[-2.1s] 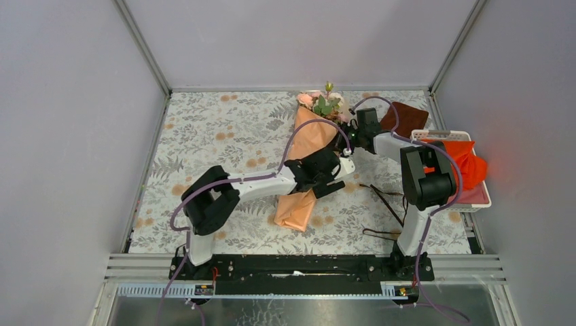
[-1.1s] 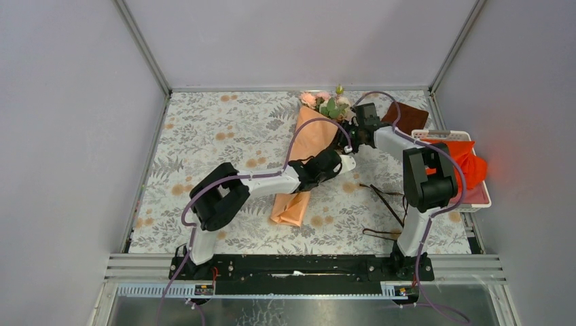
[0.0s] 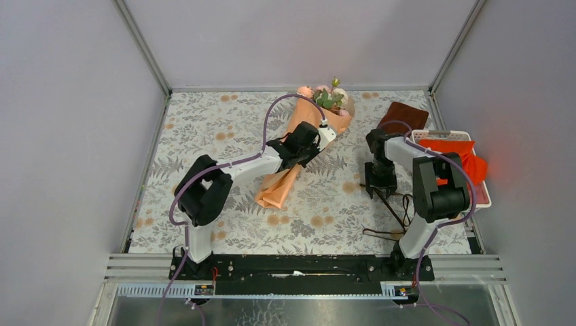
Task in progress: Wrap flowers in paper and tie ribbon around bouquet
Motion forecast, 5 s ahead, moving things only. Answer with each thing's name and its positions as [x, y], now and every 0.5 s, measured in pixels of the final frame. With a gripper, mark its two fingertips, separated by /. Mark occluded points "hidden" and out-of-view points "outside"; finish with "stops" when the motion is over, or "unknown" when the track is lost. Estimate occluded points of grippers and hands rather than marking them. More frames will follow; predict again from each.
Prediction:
flower bouquet in peach paper: [308, 140] [306, 140] [302, 140] [299, 139] [295, 138] [297, 140] [299, 142] [307, 144] [311, 145] [313, 146] [316, 148]
dark brown ribbon: [389, 213] [387, 208] [366, 206] [344, 204] [323, 203] [326, 202] [326, 202] [326, 202] [331, 198] [336, 194] [338, 189]
robot's left gripper: [306, 154]/[306, 154] [304, 153]/[304, 153] [295, 148]/[295, 148] [291, 146]/[291, 146] [290, 145]/[290, 145] [295, 149]/[295, 149] [302, 154]/[302, 154] [297, 162]/[306, 178] [267, 225]/[267, 245] [265, 229]/[264, 241] [249, 198]/[249, 198]
robot's right gripper: [373, 197]/[386, 197] [365, 191]/[365, 191] [369, 97]/[369, 97] [287, 181]/[287, 181] [297, 182]/[313, 182] [306, 135]/[319, 149] [297, 137]/[307, 148] [312, 145]/[312, 145] [321, 139]/[321, 139] stops

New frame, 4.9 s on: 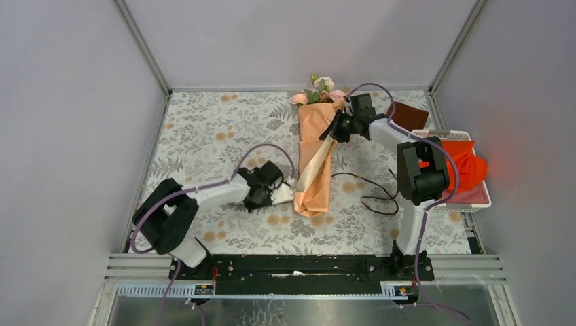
flower bouquet in peach paper: [316, 147] [312, 163] [287, 175] [294, 175] [298, 175] stops
dark brown ribbon: [340, 190] [329, 181] [313, 181] [320, 187] [322, 189] [322, 189] [319, 186] [311, 186] stops
robot's left gripper: [252, 206]/[252, 206] [235, 156]/[235, 156] [261, 142]/[261, 142] [296, 181]/[296, 181] [302, 180]/[302, 180] [302, 180]/[302, 180] [302, 179]/[302, 179] [300, 172]/[300, 172] [292, 161]/[292, 161] [306, 166]/[306, 166] [304, 159]/[304, 159]
robot's right gripper: [321, 139]/[321, 139] [318, 160]/[318, 160] [289, 170]/[289, 170] [297, 171]/[304, 175] [335, 162]/[349, 170] [360, 178]/[365, 180] [335, 158]/[335, 158] [300, 173]/[300, 173] [301, 170]/[301, 170] [298, 163]/[301, 165] [308, 167]/[312, 169]

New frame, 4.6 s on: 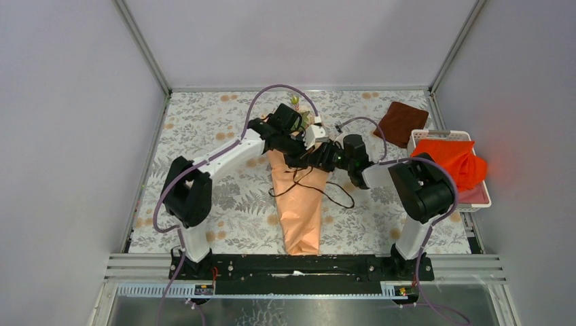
robot's left gripper: [306, 166]/[306, 166] [304, 161]/[304, 161] [305, 161]/[305, 161] [304, 160]/[305, 162] [298, 157]/[294, 178] [299, 170]/[292, 185] [295, 180]/[294, 181] [300, 168]/[300, 168] [299, 167]/[298, 171] [302, 179]/[297, 191] [300, 185]/[300, 185]
robot's right gripper: [302, 160]/[306, 162] [309, 165]/[314, 167] [304, 165]/[310, 168] [306, 170]/[306, 170] [308, 172]/[308, 172] [308, 172]/[308, 172] [307, 173]/[307, 173] [307, 180]/[307, 180] [310, 183]/[310, 183] stops

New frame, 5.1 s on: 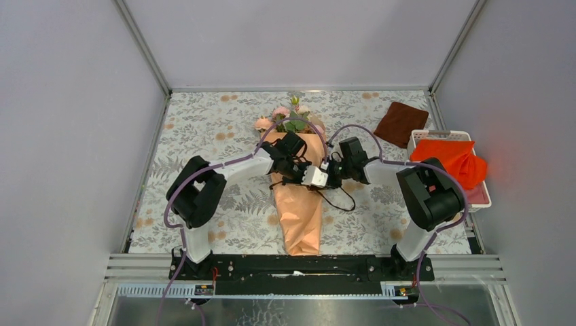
dark brown ribbon: [312, 188] [314, 184] [314, 179] [314, 179] [312, 179] stops
robot's left gripper: [301, 183]/[301, 183] [304, 179]/[304, 179] [306, 172]/[306, 172] [306, 172]/[306, 172] [304, 185]/[304, 185] [301, 170]/[301, 170] [301, 169]/[301, 169] [300, 169]/[300, 169] [286, 157]/[289, 171] [259, 167]/[259, 183] [266, 167]/[266, 177]
robot's right gripper: [311, 188]/[311, 188] [327, 171]/[332, 171] [315, 181]/[316, 181] [314, 189]/[315, 189] [315, 180]/[317, 182] [312, 176]/[316, 177] stops

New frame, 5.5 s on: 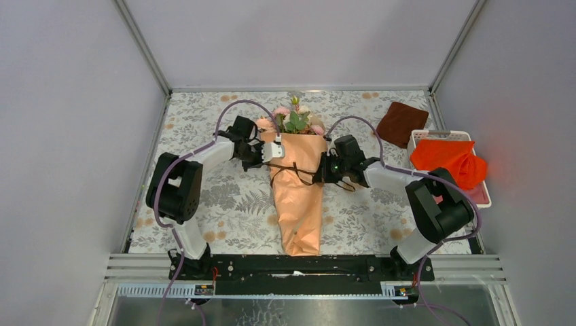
dark brown ribbon: [308, 176] [299, 178] [293, 178] [285, 179] [287, 179] [286, 179] [285, 179] [286, 179] [287, 178] [290, 177] [292, 179]
robot's left gripper: [260, 167]/[260, 167] [246, 171]/[246, 171] [212, 176]/[212, 176] [195, 178]/[195, 178] [208, 176]/[208, 176] [209, 176]/[209, 176] [209, 176]/[209, 176] [207, 174]/[207, 174] [178, 183]/[178, 183] [171, 180]/[171, 180] [231, 161]/[231, 161]
robot's right gripper: [313, 179]/[313, 179] [330, 175]/[330, 175] [369, 179]/[369, 179] [374, 182]/[374, 182] [333, 182]/[344, 176] [324, 183]/[332, 175] [329, 184]/[329, 184] [354, 167]/[354, 167] [383, 184]/[383, 184] [384, 181]/[384, 181] [339, 173]/[339, 173]

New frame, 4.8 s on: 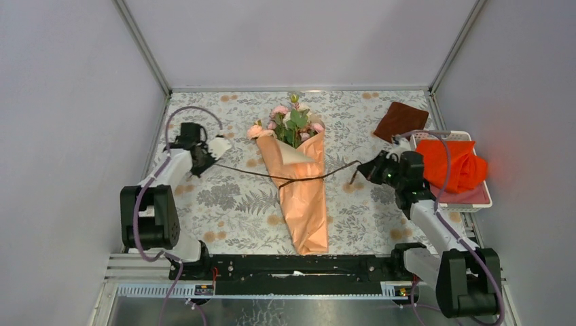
robot's left gripper: [200, 170]/[200, 170] [233, 163]/[233, 163] [201, 183]/[201, 183] [178, 178]/[178, 178] [170, 178]/[170, 178] [165, 179]/[165, 179] [165, 178]/[165, 178] [165, 178]/[165, 178] [187, 166]/[187, 166] [204, 139]/[204, 139] [168, 167]/[168, 167]
robot's right gripper: [359, 167]/[359, 167] [336, 169]/[336, 169] [345, 133]/[345, 133] [393, 164]/[393, 164] [395, 178]/[395, 178] [393, 181]/[393, 181] [393, 179]/[393, 179] [393, 177]/[393, 177] [369, 170]/[369, 170] [352, 172]/[352, 172] [390, 172]/[390, 172]

